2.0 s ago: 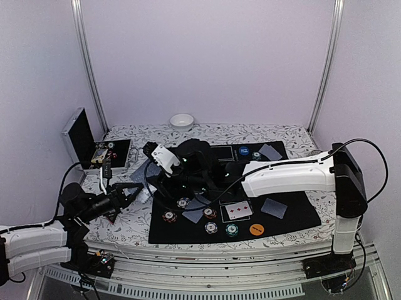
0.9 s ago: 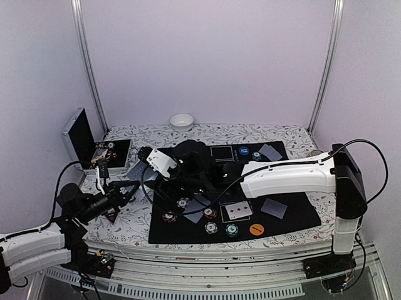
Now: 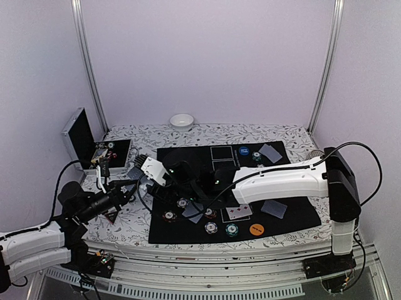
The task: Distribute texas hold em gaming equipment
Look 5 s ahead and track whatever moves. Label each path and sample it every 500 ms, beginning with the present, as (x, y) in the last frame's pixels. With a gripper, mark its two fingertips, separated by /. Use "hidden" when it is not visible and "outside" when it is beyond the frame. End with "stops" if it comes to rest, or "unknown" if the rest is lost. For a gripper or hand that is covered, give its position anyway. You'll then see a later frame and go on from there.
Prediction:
right gripper: (146, 186)/(147, 189) (144, 187)/(145, 192) (145, 184)/(147, 189) (150, 177)/(151, 181) (152, 175)/(153, 178) (150, 178)/(151, 182) (145, 180)/(146, 184) (140, 182)/(142, 186) (137, 183)/(139, 187) stops

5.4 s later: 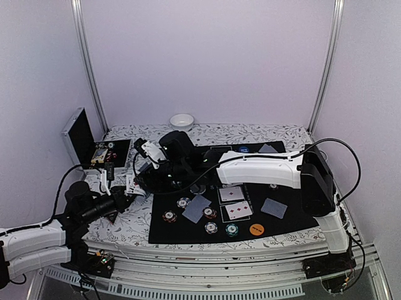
blue-backed playing card: (145, 175) (145, 176) (144, 178) (142, 179) (141, 180) (141, 181) (141, 178) (141, 176) (145, 181) (150, 190) (153, 189)
blue-backed playing card: (146, 177) (145, 178) (144, 179) (143, 181) (142, 182) (142, 182) (142, 180) (142, 178) (146, 183) (151, 191) (153, 190)
deck of blue-backed cards: (138, 188) (138, 188) (138, 188) (139, 187) (140, 188) (139, 188) (139, 187) (140, 187) (144, 192) (148, 199) (149, 199)
left gripper: (136, 187)/(137, 193) (135, 187)/(136, 193) (134, 186)/(135, 193) (136, 186)/(137, 191) (139, 186)/(138, 189) (137, 186)/(137, 190) (137, 186)/(137, 189) (139, 185)/(138, 188) (142, 189)/(141, 192) (145, 198)/(145, 201) (147, 200)/(146, 202)
right gripper: (135, 179)/(138, 184) (134, 179)/(137, 184) (134, 179)/(137, 184) (137, 179)/(140, 184) (140, 181)/(143, 186) (139, 186)/(142, 190) (140, 186)/(142, 190) (143, 185)/(144, 188) (149, 187)/(151, 190) (153, 194)/(155, 197) (156, 191)/(157, 194)

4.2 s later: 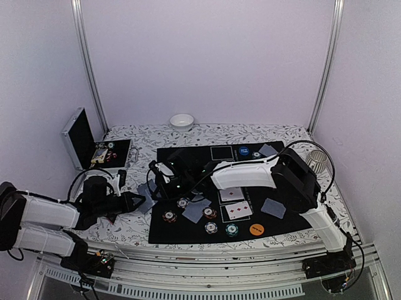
blue-backed playing card: (149, 191) (151, 189) (154, 188) (157, 184) (184, 167) (216, 164) (220, 165) (220, 166) (221, 166) (221, 164) (219, 158)
blue-backed playing card: (150, 192) (152, 191) (154, 189) (157, 186) (184, 169) (216, 165) (220, 166) (220, 166) (221, 167) (222, 165) (220, 159)
right gripper: (152, 195)/(154, 198) (155, 192)/(156, 195) (157, 190)/(158, 193) (159, 185)/(161, 187) (185, 168)/(186, 170) (215, 164)/(217, 166) (219, 164)/(220, 166) (220, 163)/(222, 165) (225, 162)/(226, 165) (228, 159)/(229, 161) (226, 152)/(228, 155)

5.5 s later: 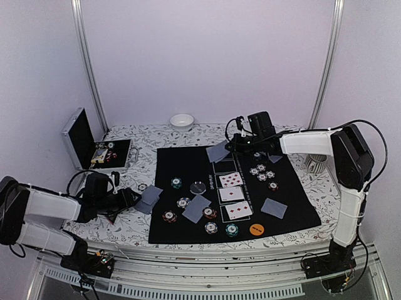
blue-backed playing card: (217, 151) (195, 149) (163, 158) (158, 159) (157, 159) (154, 156) (159, 166) (161, 168) (161, 168) (163, 167) (166, 169)
blue-backed playing card: (219, 152) (197, 151) (165, 160) (160, 161) (160, 161) (173, 157) (219, 133) (221, 146) (220, 149) stops
left gripper: (142, 195)/(139, 201) (137, 170)/(129, 189) (142, 168)/(143, 177) (144, 168)/(147, 174) (147, 166)/(147, 169) (144, 163)/(144, 166) (150, 170)/(150, 173) (151, 172)/(151, 175) (152, 172)/(152, 174) (153, 170)/(153, 173) (155, 172)/(155, 174)
right gripper: (225, 146)/(226, 148) (203, 143)/(204, 145) (171, 150)/(172, 152) (166, 151)/(168, 154) (165, 151)/(166, 154) (178, 149)/(179, 151) (224, 128)/(225, 131) (225, 141)/(226, 143) (221, 138)/(224, 142) (205, 122)/(212, 132) (172, 148)/(170, 160)

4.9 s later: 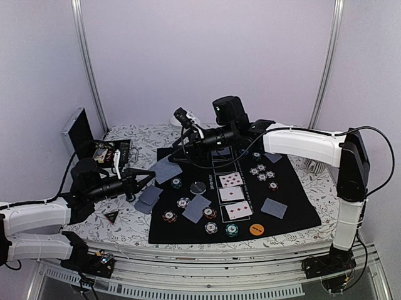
blue-backed playing card: (165, 169) (166, 168) (199, 157) (224, 160) (223, 164) stops
left gripper: (155, 172)/(155, 174) (155, 171)/(156, 175) (152, 174)/(151, 181) (144, 182)/(146, 189) (134, 190)/(139, 194) (108, 207)/(125, 204) (99, 214)/(120, 208) (96, 222)/(119, 214) (99, 221)/(118, 215) stops
right gripper: (172, 146)/(170, 159) (171, 156)/(172, 162) (204, 151)/(205, 153) (228, 154)/(230, 157) (227, 156)/(228, 159) (229, 149)/(228, 154) (225, 134)/(222, 143) (226, 129)/(224, 140) (227, 129)/(224, 140) (227, 127)/(224, 139) (228, 126)/(225, 138)

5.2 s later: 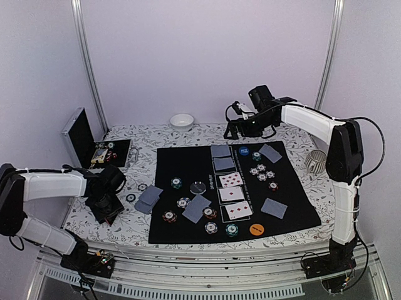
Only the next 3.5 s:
black and red triangular marker: (110, 218) (125, 186) (150, 179) (175, 172) (192, 168) stops
left gripper: (101, 223)/(117, 215) (114, 191)/(131, 186) (142, 183)/(157, 180) (169, 176)/(182, 174) (165, 158)/(173, 163) (120, 144)/(123, 158) (105, 163)/(109, 175) (107, 160)/(110, 173)
right gripper: (228, 126)/(225, 137) (231, 122)/(227, 133) (236, 124)/(237, 134) (241, 126)/(248, 135) (267, 124)/(274, 138) (308, 134)/(309, 153) (311, 161)/(311, 175) (303, 152)/(302, 170)

